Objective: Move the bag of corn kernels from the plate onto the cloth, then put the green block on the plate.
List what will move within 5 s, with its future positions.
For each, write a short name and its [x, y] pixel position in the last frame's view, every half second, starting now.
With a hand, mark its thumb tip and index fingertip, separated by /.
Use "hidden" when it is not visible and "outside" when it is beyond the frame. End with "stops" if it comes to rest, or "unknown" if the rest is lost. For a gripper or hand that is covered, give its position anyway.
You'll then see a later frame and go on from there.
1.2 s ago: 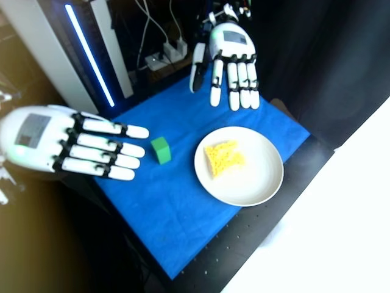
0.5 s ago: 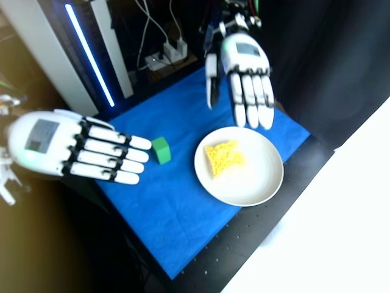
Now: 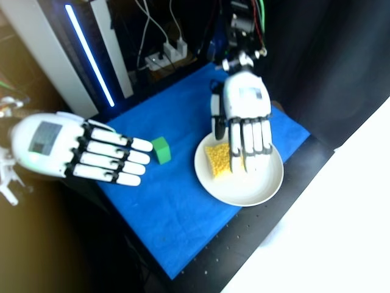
yellow bag of corn kernels: [224, 158] [224, 158] [227, 151] [229, 118] [197, 86] [182, 100] stops
green block: [161, 150] [161, 150] [161, 150] [161, 150] [161, 150] [161, 150] hidden hidden hidden hidden [235, 158]
left robot hand: [115, 131]/[152, 146] [116, 130]/[152, 146] [116, 131]/[153, 146] [116, 131]/[153, 146] [118, 130]/[154, 146] [117, 129]/[153, 146] [143, 125]/[180, 132] [159, 138]/[193, 143] [160, 142]/[179, 142] [191, 142]/[207, 138] [229, 142]/[246, 135]
right robot hand: [218, 139]/[236, 172] [213, 153]/[225, 187] [217, 148]/[231, 170] [218, 120]/[228, 131] [187, 85]/[199, 93] [160, 74]/[190, 107] [189, 74]/[227, 91] [205, 71]/[249, 78] [212, 69]/[257, 72] [212, 71]/[255, 75] [210, 75]/[251, 80]

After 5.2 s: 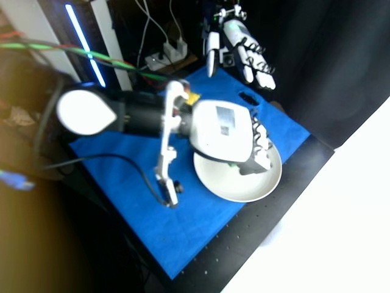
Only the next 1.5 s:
green block: [235, 158] hidden [225, 173] [225, 173]
left robot hand: [245, 142]/[262, 134] [235, 156]/[252, 153] [239, 148]/[272, 153] [218, 113]/[249, 107]
right robot hand: [210, 76]/[250, 82] [209, 77]/[250, 84] [209, 76]/[249, 82] [216, 74]/[256, 76]

